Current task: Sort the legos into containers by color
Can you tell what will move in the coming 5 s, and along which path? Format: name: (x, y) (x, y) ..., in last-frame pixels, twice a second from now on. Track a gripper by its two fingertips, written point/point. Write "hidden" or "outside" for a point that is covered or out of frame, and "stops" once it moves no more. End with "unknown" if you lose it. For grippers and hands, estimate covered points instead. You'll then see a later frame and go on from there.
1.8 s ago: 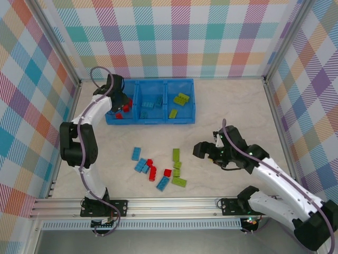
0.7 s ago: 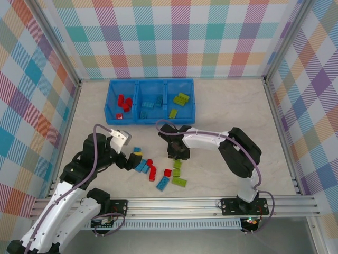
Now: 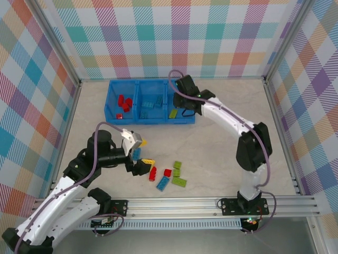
long blue brick: (136, 153) (136, 153) (136, 153) (136, 153) (136, 153) (144, 122) hidden (152, 110) stops
robot's left gripper: (147, 144)/(155, 161) (152, 140)/(164, 153) (123, 139)/(143, 137) (126, 149)/(141, 147) (134, 150)/(138, 150) (140, 115)/(145, 114) (147, 108)/(155, 108) (140, 95)/(150, 95) (131, 140)/(140, 148) (136, 154)/(145, 154) (142, 155)/(151, 156)
robot's right gripper: (177, 100)/(181, 101) (174, 100)/(181, 99) (179, 108)/(191, 108) (162, 155)/(177, 151) (166, 157)/(182, 154) (173, 150)/(192, 148) (180, 150)/(198, 150) (173, 153)/(192, 152) (156, 167)/(173, 160) (160, 165)/(177, 159) (173, 163)/(190, 164)

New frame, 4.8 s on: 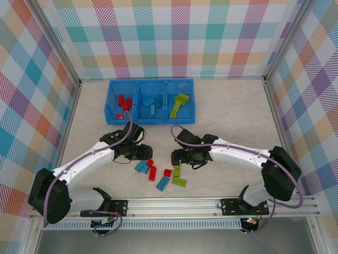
small green brick: (177, 165) (177, 166) hidden hidden hidden (183, 111) stops
small red brick: (149, 162) (149, 162) (149, 162) (149, 162) (149, 162) (149, 162) (149, 163) (150, 160) (151, 156) (120, 106) (121, 108)
robot's left gripper: (141, 155)/(150, 155) (140, 153)/(150, 154) (145, 152)/(157, 154) (147, 144)/(159, 150) (143, 147)/(156, 148) (148, 156)/(157, 158) (148, 158)/(155, 160) (149, 158)/(153, 159) (147, 131)/(151, 131) (117, 92)/(121, 91) (111, 91)/(123, 87)
robot's right gripper: (175, 161)/(193, 160) (174, 165)/(183, 166) (179, 145)/(183, 146) (178, 103)/(185, 103) (179, 105)/(190, 105) (189, 147)/(201, 148) (189, 152)/(202, 154) (189, 152)/(201, 154) (188, 150)/(200, 153) (188, 146)/(200, 149) (179, 150)/(194, 151)

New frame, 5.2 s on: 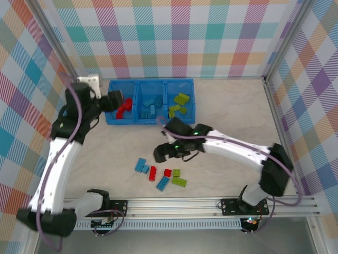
long blue brick: (140, 165) hidden hidden hidden hidden hidden hidden hidden hidden (157, 110) (157, 110)
robot's left gripper: (103, 94)/(118, 93) (94, 134)/(114, 142) (103, 141)/(120, 155) (116, 146)/(129, 165) (121, 139)/(134, 156) (117, 135)/(133, 144) (121, 140)/(135, 144) (132, 155)/(147, 159) (142, 155)/(152, 168) (143, 161)/(148, 172) (145, 164)/(146, 167)
robot's right gripper: (158, 158)/(174, 154) (137, 175)/(149, 161) (139, 172)/(147, 160) (142, 163)/(149, 156) (146, 111)/(155, 108) (140, 106)/(153, 103) (144, 107)/(158, 99) (168, 138)/(183, 124) (182, 154)/(197, 141) (184, 153)/(199, 140) (185, 159)/(199, 146)

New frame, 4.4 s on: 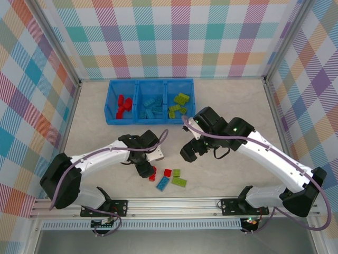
small blue brick: hidden hidden hidden (228, 186) (257, 187) hidden hidden hidden (256, 160) hidden (151, 106)
robot's left gripper: (143, 160)/(148, 172) (144, 164)/(146, 167) (142, 148)/(143, 150) (145, 117)/(153, 120) (138, 121)/(155, 128) (139, 126)/(155, 133) (139, 126)/(155, 133) (138, 126)/(155, 133) (138, 126)/(155, 133) (125, 128)/(144, 133) (119, 142)/(138, 141)
robot's right gripper: (184, 153)/(199, 140) (185, 156)/(199, 143) (186, 160)/(200, 147) (190, 151)/(208, 144) (232, 154)/(249, 168) (267, 170)/(268, 190) (272, 178)/(271, 193) (270, 183)/(269, 190) (246, 145)/(249, 150) (168, 107)/(174, 108) (150, 98)/(161, 97)

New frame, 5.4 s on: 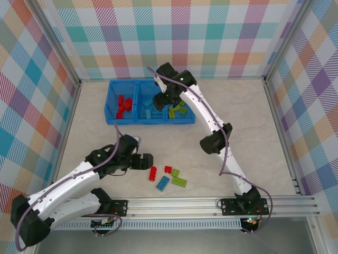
long red brick: (153, 174) (153, 174) (152, 173) hidden (129, 110) stops
long green brick: (179, 182) (179, 182) (179, 182) (179, 182) (179, 182) (179, 182) (182, 169) (186, 152) (190, 136) (179, 116) (170, 106)
robot's left gripper: (134, 159)/(150, 160) (147, 168)/(157, 169) (152, 169)/(155, 169) (131, 123)/(134, 122) (115, 102)/(123, 98) (118, 93)/(128, 90) (129, 133)/(138, 146) (135, 148)/(139, 168) (137, 153)/(140, 174) (139, 140)/(148, 152) (139, 140)/(149, 150)
robot's right gripper: (159, 106)/(173, 99) (185, 132)/(200, 119) (184, 159)/(198, 152) (182, 148)/(197, 141) (185, 144)/(201, 138) (182, 166)/(197, 159) (176, 183)/(186, 175) (178, 184)/(184, 180) (184, 151)/(189, 150) (179, 107)/(186, 107) (180, 111)/(188, 110)

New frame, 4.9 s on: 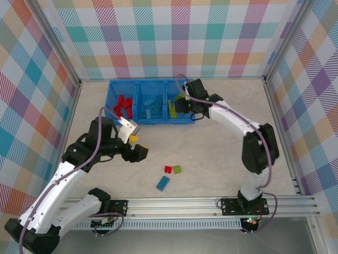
small green brick: (177, 169) (177, 169) hidden hidden hidden hidden hidden (173, 114) stops
robot's left gripper: (138, 139)/(149, 149) (151, 149)/(155, 166) (151, 153)/(153, 172) (150, 153)/(152, 173) (153, 148)/(159, 167) (148, 149)/(163, 157) (160, 161)/(175, 162) (163, 164)/(170, 164) (162, 166)/(171, 166) (158, 153)/(164, 153) (115, 103)/(120, 100)
robot's right gripper: (178, 106)/(186, 106) (175, 155)/(184, 150) (174, 174)/(184, 167) (179, 169)/(184, 166) (184, 114)/(190, 114) (177, 104)/(189, 103) (194, 129)/(212, 128) (194, 155)/(210, 156) (193, 155)/(208, 156) (192, 154)/(208, 156) (189, 146)/(205, 148)

